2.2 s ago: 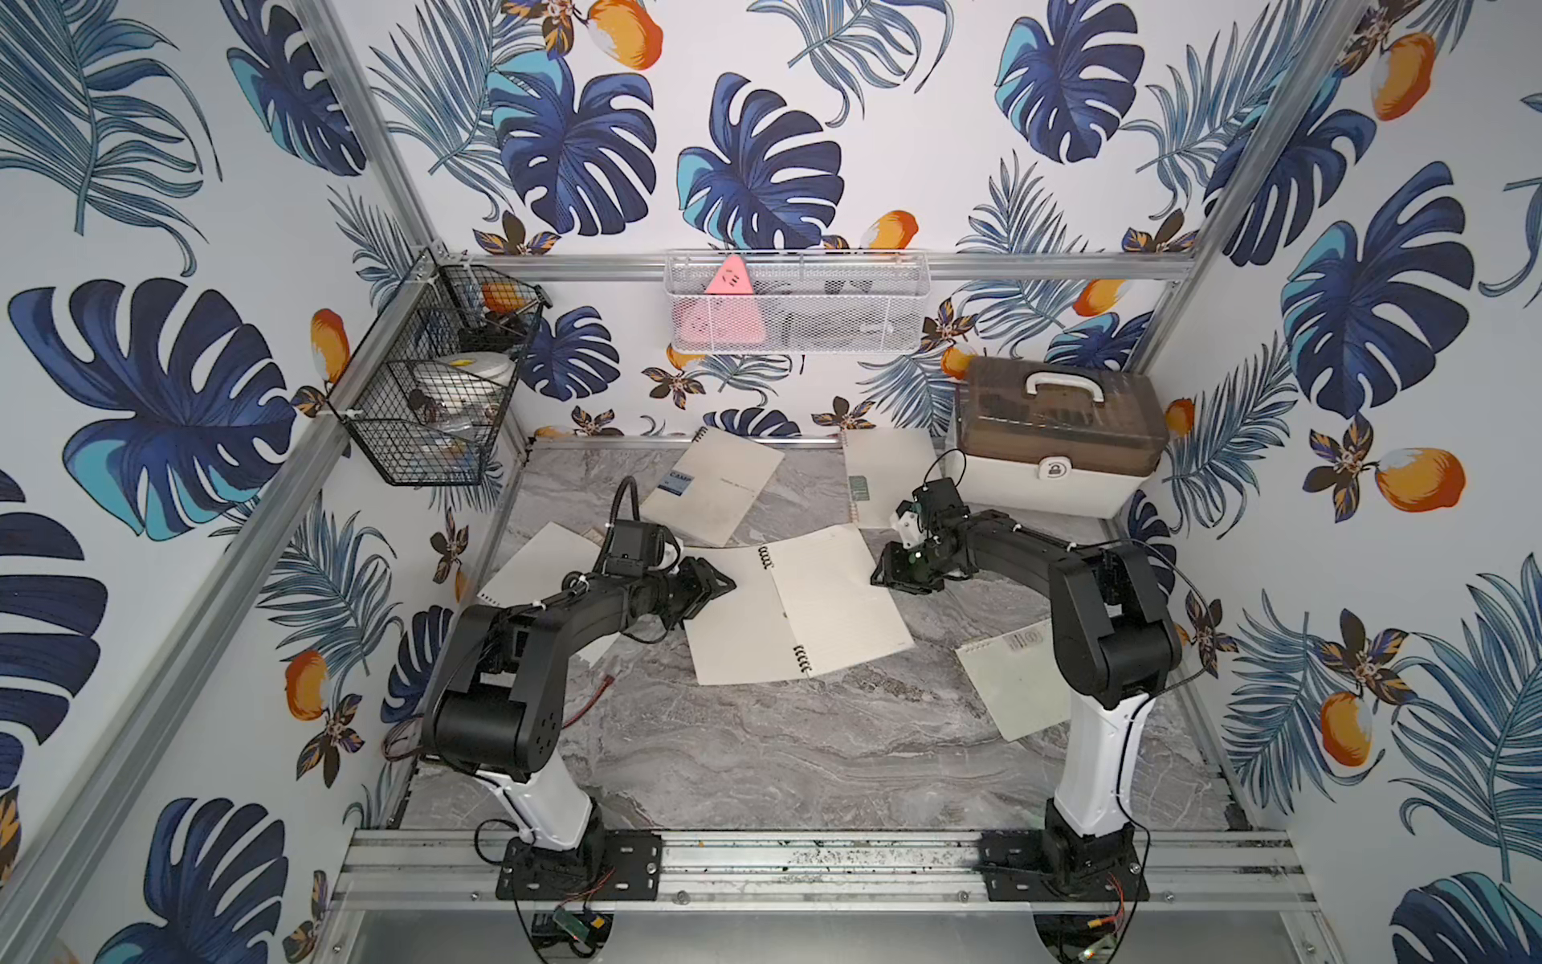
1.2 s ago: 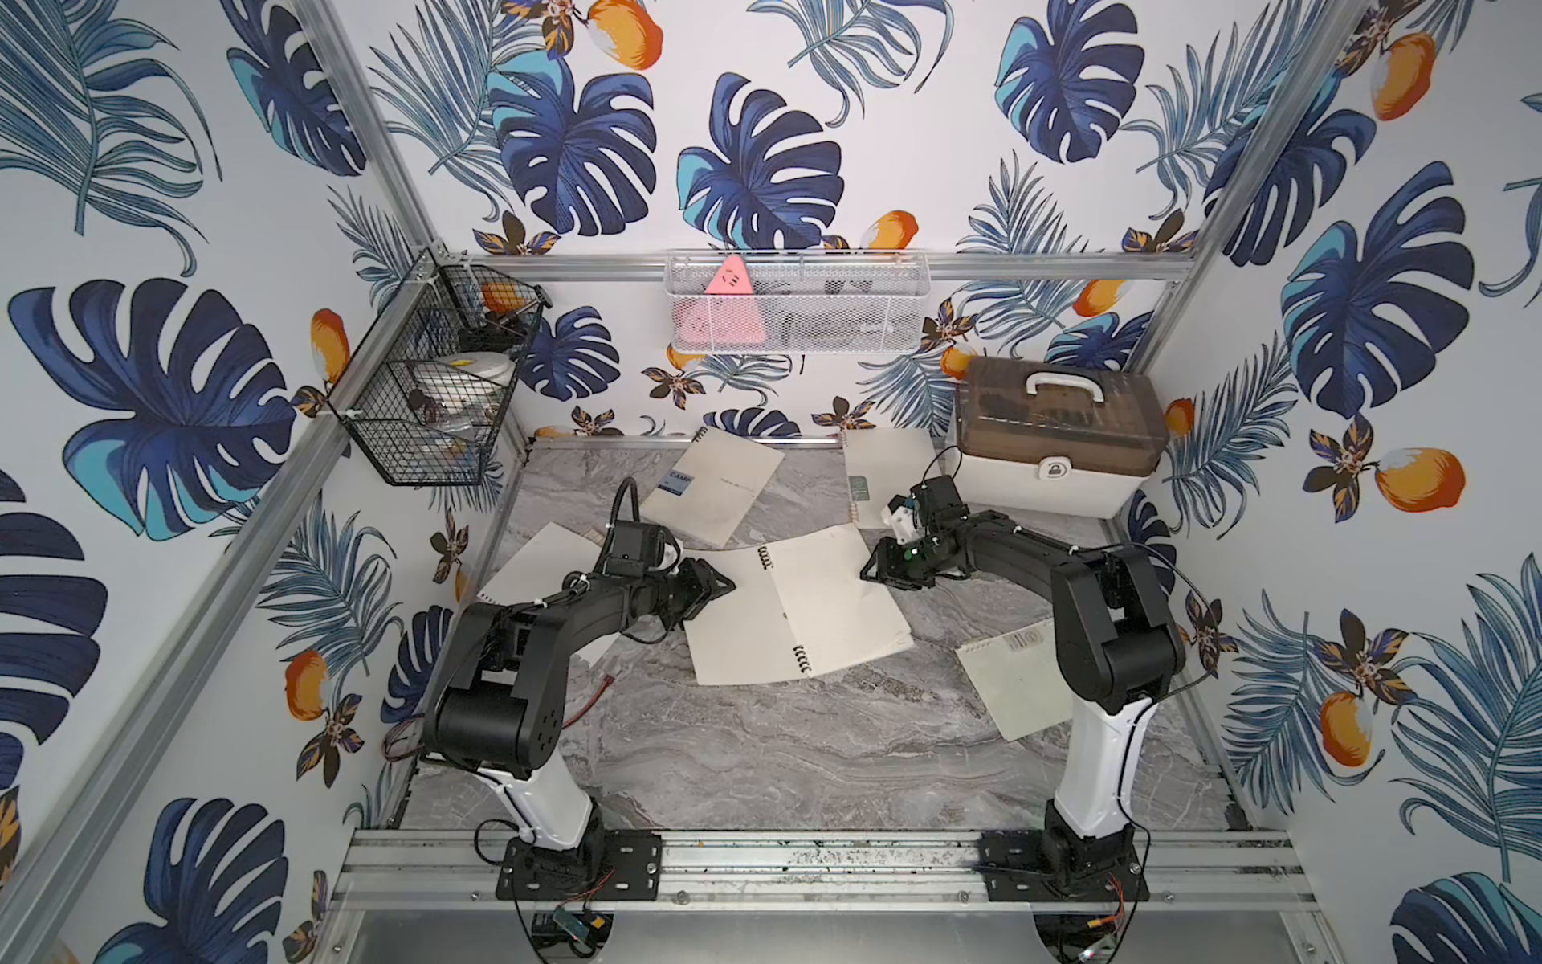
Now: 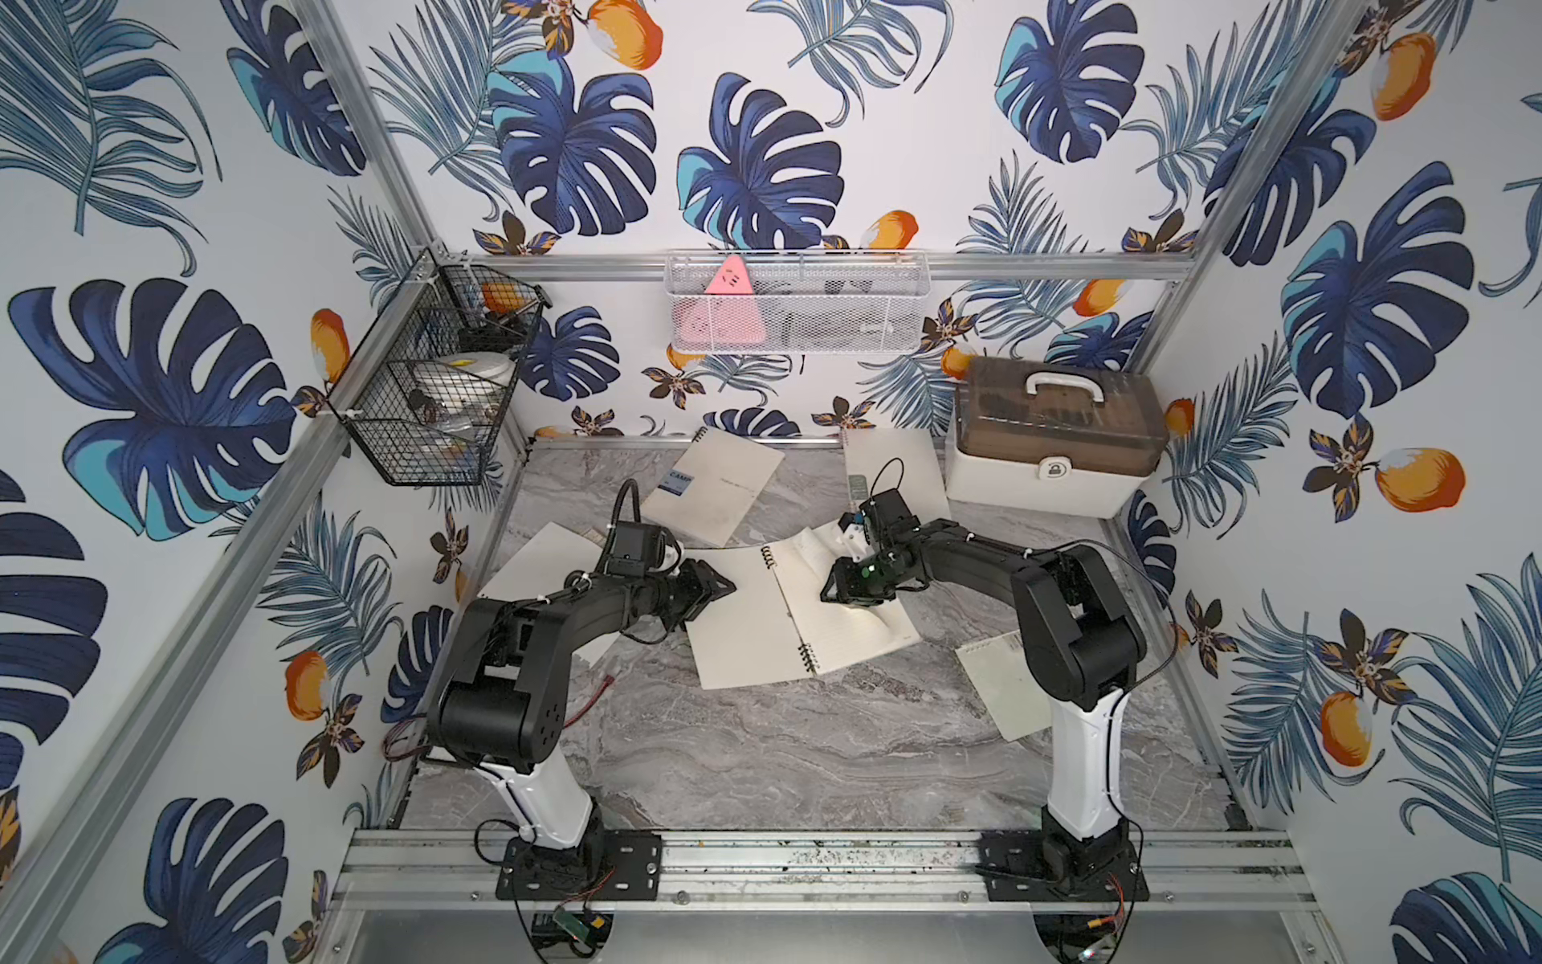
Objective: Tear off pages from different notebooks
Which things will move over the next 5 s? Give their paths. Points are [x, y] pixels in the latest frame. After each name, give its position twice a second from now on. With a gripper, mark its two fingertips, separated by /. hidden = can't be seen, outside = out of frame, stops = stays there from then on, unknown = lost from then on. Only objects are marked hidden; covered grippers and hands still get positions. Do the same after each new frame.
large beige spiral notebook: [802, 607] [812, 610] [814, 610] [813, 611] [810, 612] [810, 611] [810, 610] [805, 596] [793, 581] [764, 573] [765, 571]
cream notebook page: [843, 595] [856, 590] [858, 588] [855, 589] [850, 591] [849, 596] [848, 601] [807, 639] [777, 666] [831, 623] [876, 588]
robot's left gripper: [718, 607]/[736, 587] [719, 607]/[735, 589] [720, 603]/[736, 585] [719, 606]/[738, 585] [722, 602]/[734, 587] [726, 586]/[730, 581] [728, 574]/[729, 573] [725, 584]/[726, 582] [709, 562]/[710, 560] [682, 538]/[683, 537] [710, 532]/[726, 525]
robot's right gripper: [824, 597]/[839, 598] [847, 582]/[867, 582] [847, 572]/[868, 572] [840, 564]/[864, 565] [858, 566]/[858, 566] [853, 570]/[853, 570] [822, 590]/[823, 589] [782, 666]/[783, 665] [791, 701]/[791, 700] [849, 603]/[849, 603] [872, 581]/[872, 581]

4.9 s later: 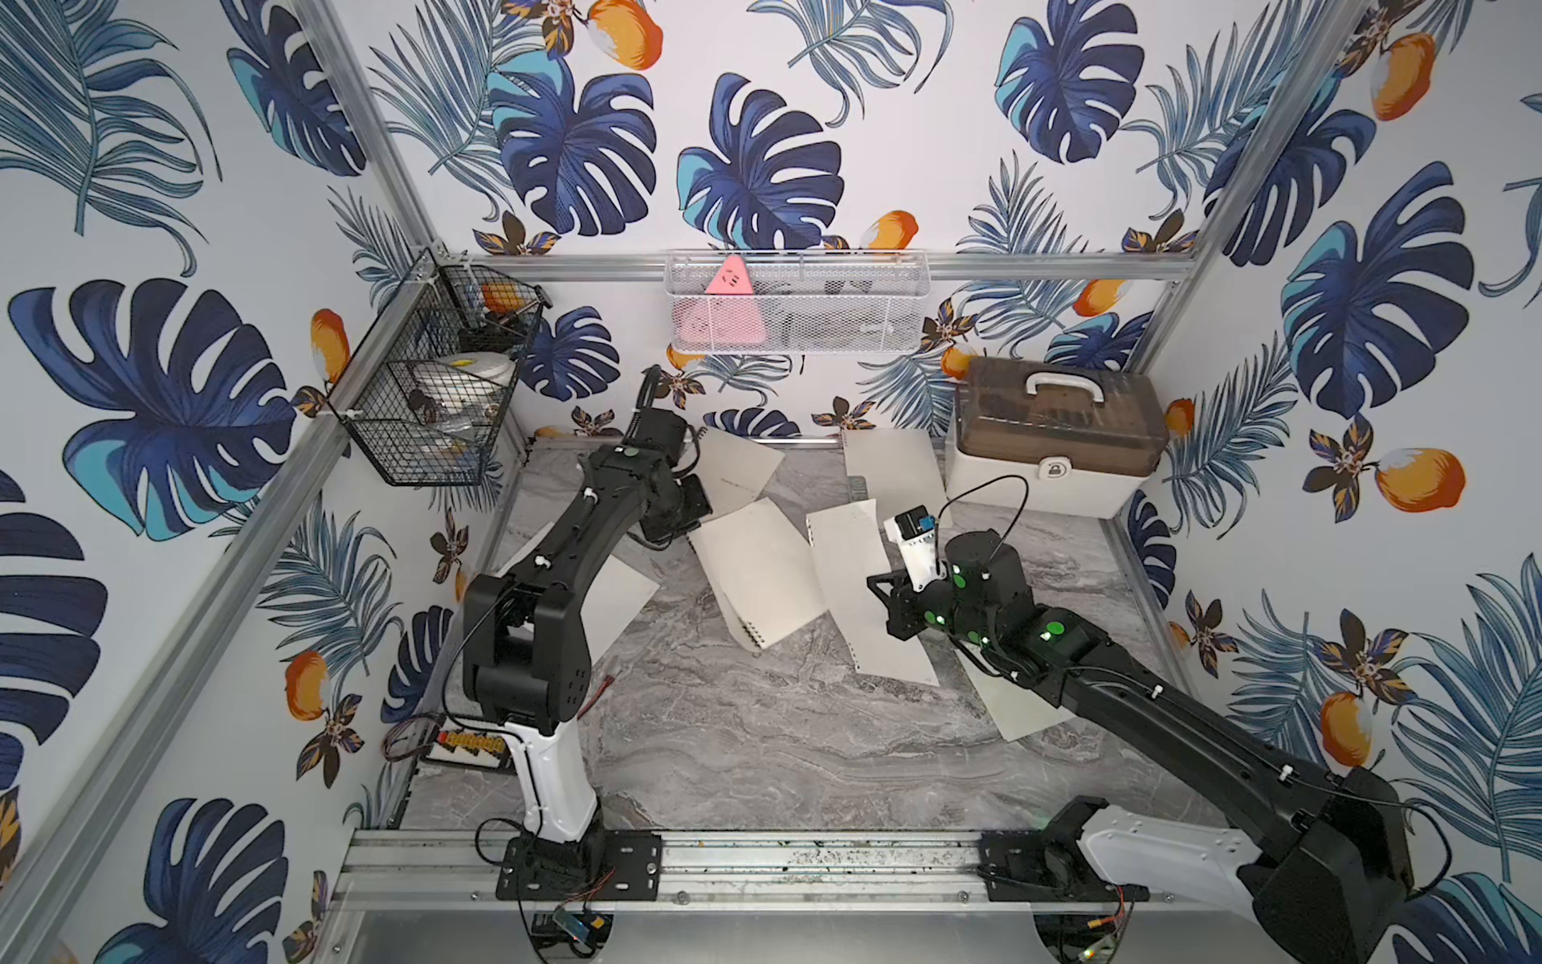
large beige spiral notebook: [757, 571] [799, 570] [831, 566] [831, 566] [831, 566] [831, 566] [831, 566] [823, 570] [790, 586] [764, 598] [764, 598]
cream notebook page: [870, 590] [903, 578] [930, 564] [860, 557] [812, 533] [785, 535] [622, 600] [607, 602] [623, 600] [636, 598] [636, 598]
robot's left gripper: [695, 525]/[697, 524] [746, 535]/[796, 511] [792, 507]/[841, 483] [747, 513]/[792, 500] [770, 540]/[788, 538] [740, 520]/[742, 520] [592, 571]/[593, 570] [519, 602]/[565, 557] [541, 596]/[581, 546] [636, 566]/[679, 530] [666, 571]/[715, 543]
robot's right gripper: [870, 581]/[870, 581] [896, 569]/[896, 568] [940, 558]/[940, 558] [865, 551]/[866, 551] [836, 525]/[836, 525] [839, 517]/[855, 514] [878, 549]/[928, 552] [865, 570]/[914, 570] [805, 605]/[853, 595] [810, 565]/[861, 556] [952, 585]/[1010, 602]

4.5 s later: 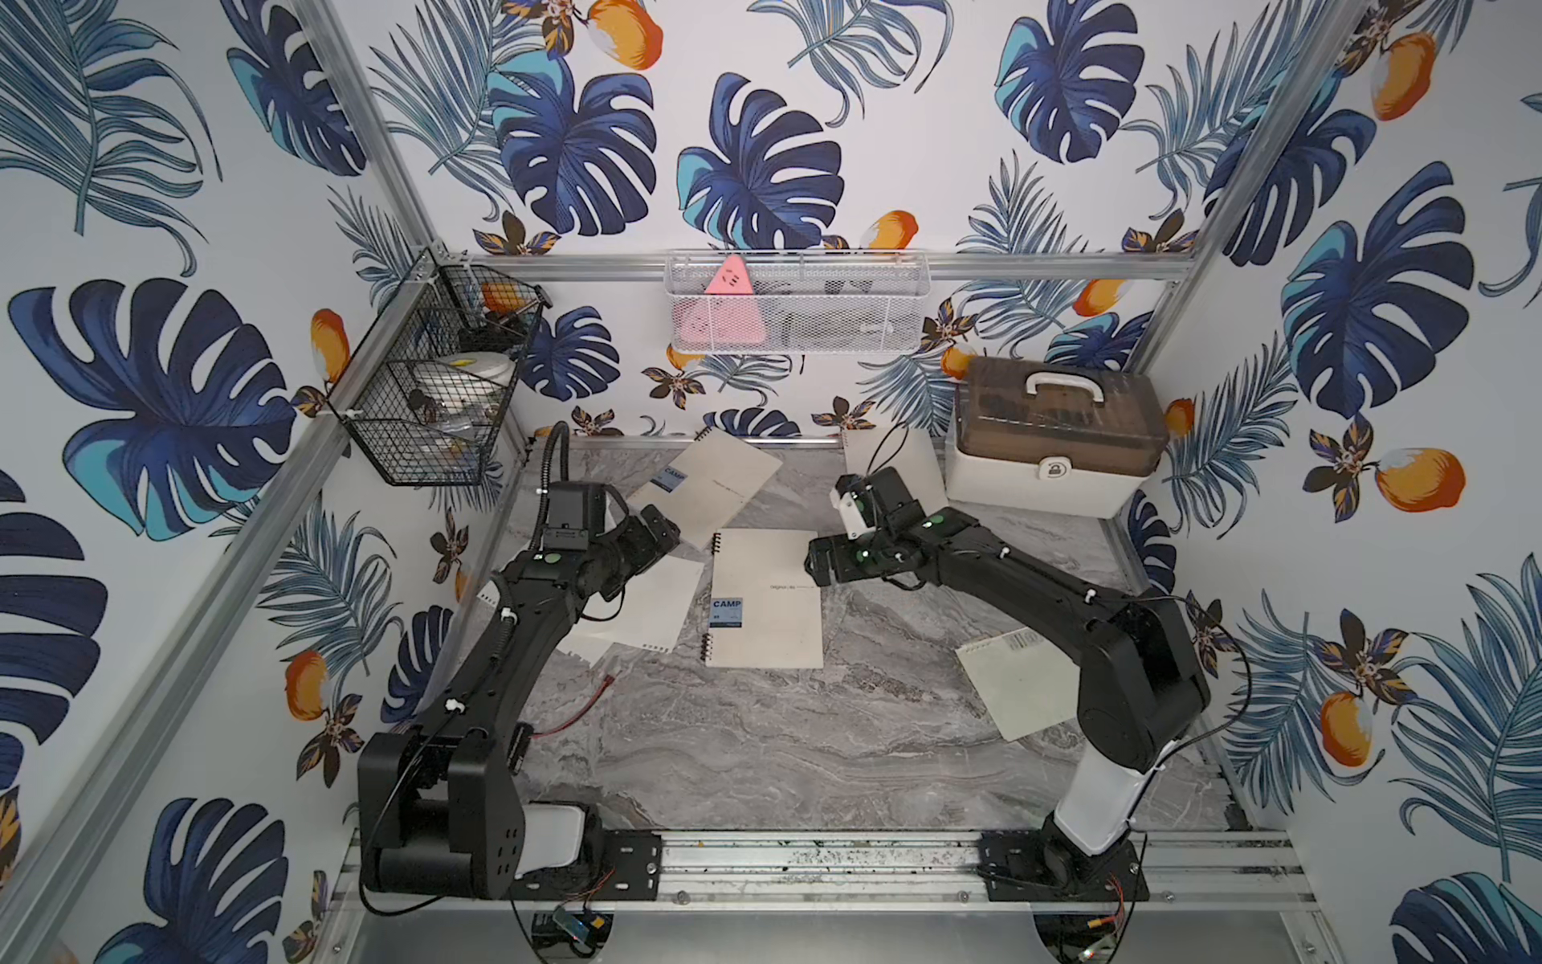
pale green notebook: [1041, 675] [1041, 675] [1041, 675] [1018, 663] [1001, 657] [985, 656] [979, 651] [949, 628] [942, 627] stops
robot's left gripper: [636, 566]/[679, 530] [666, 571]/[715, 543] [665, 570]/[715, 544] [661, 573]/[712, 547] [657, 574]/[709, 548] [712, 597]/[766, 581] [790, 618]/[849, 622] [787, 619]/[847, 623] [820, 633]/[880, 644] [874, 606]/[927, 626] [869, 629]/[918, 646]
robot's right gripper: [810, 565]/[861, 556] [952, 585]/[1010, 602] [947, 635]/[1000, 665] [926, 612]/[978, 635] [881, 609]/[927, 618] [917, 596]/[974, 608] [976, 657]/[1028, 691] [934, 639]/[982, 668] [970, 646]/[1022, 678] [953, 633]/[989, 668] [950, 617]/[972, 639]

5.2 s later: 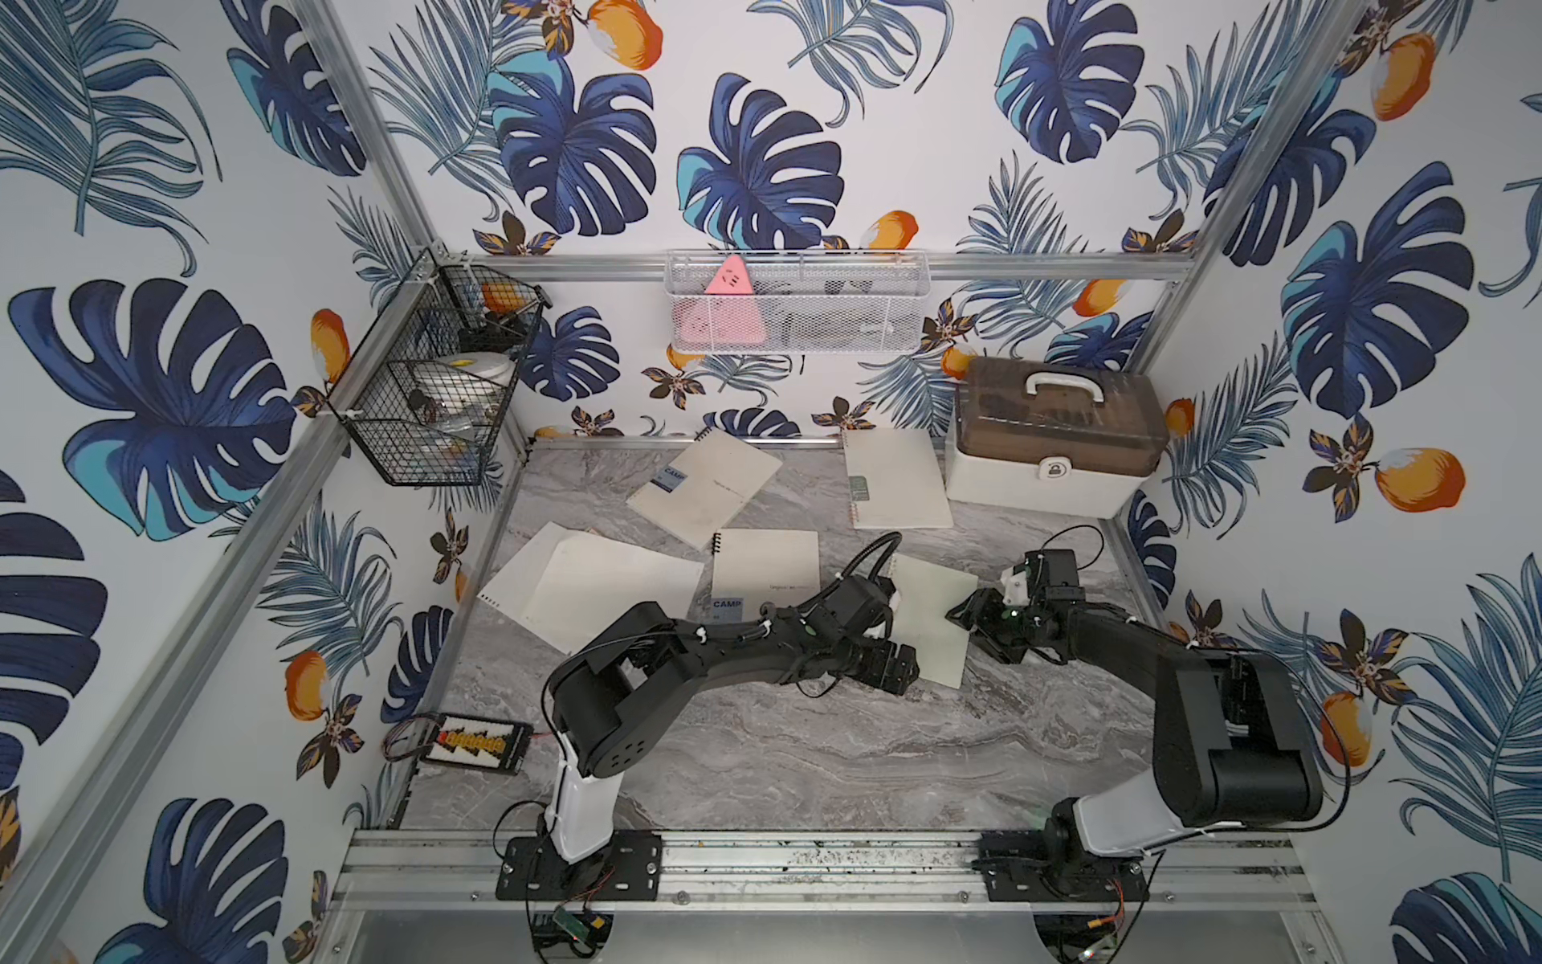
pale green notebook: [925, 619] [921, 619] [917, 619] [914, 621] [912, 620] [903, 623] [891, 629] [883, 630] [877, 629] stops
robot's left gripper: [868, 656]/[917, 673] [846, 636]/[897, 646] [865, 634]/[913, 642] [871, 657]/[917, 662] [872, 665]/[916, 667] [822, 627]/[862, 611] [816, 583]/[849, 561] [798, 588]/[828, 570] [796, 598]/[824, 583] stops
robot's right gripper: [948, 616]/[969, 637] [943, 617]/[959, 634] [951, 625]/[964, 637] [950, 612]/[960, 622] [927, 609]/[934, 617] [892, 604]/[902, 611] [823, 622]/[850, 619] [925, 604]/[972, 612] [934, 631]/[959, 640] [931, 629]/[950, 637] [926, 627]/[946, 634]

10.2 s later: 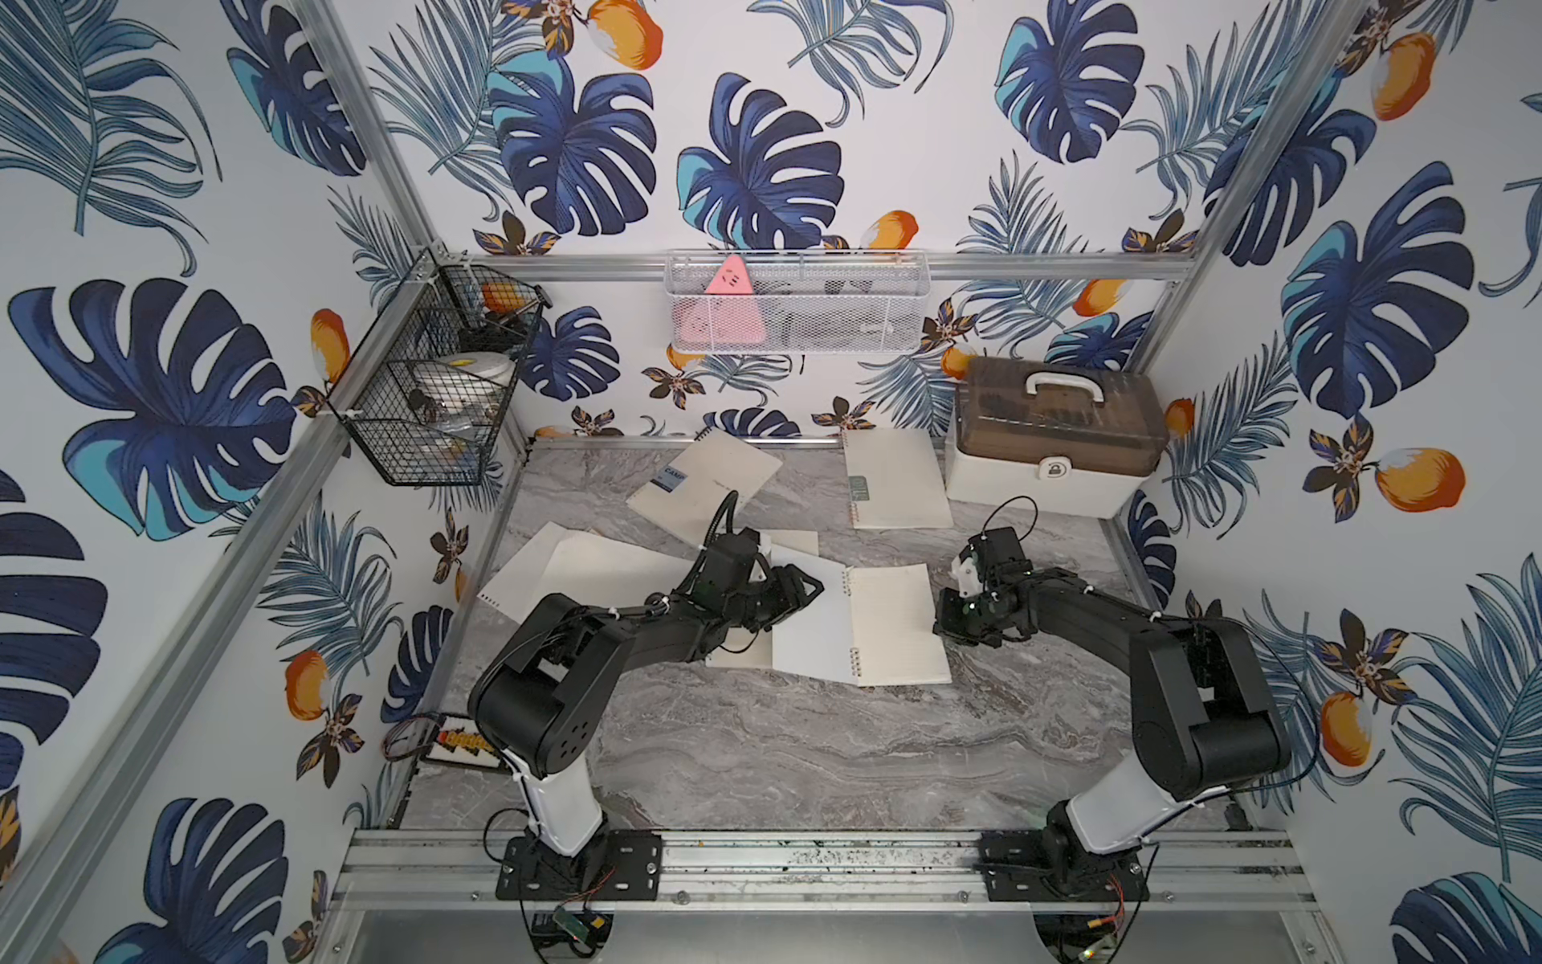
robot's right gripper: [934, 629]/[937, 630] [932, 631]/[941, 634] [936, 632]/[941, 633] [934, 632]/[935, 632] [917, 631]/[918, 631] [916, 638]/[945, 642] [916, 652]/[938, 658] stops

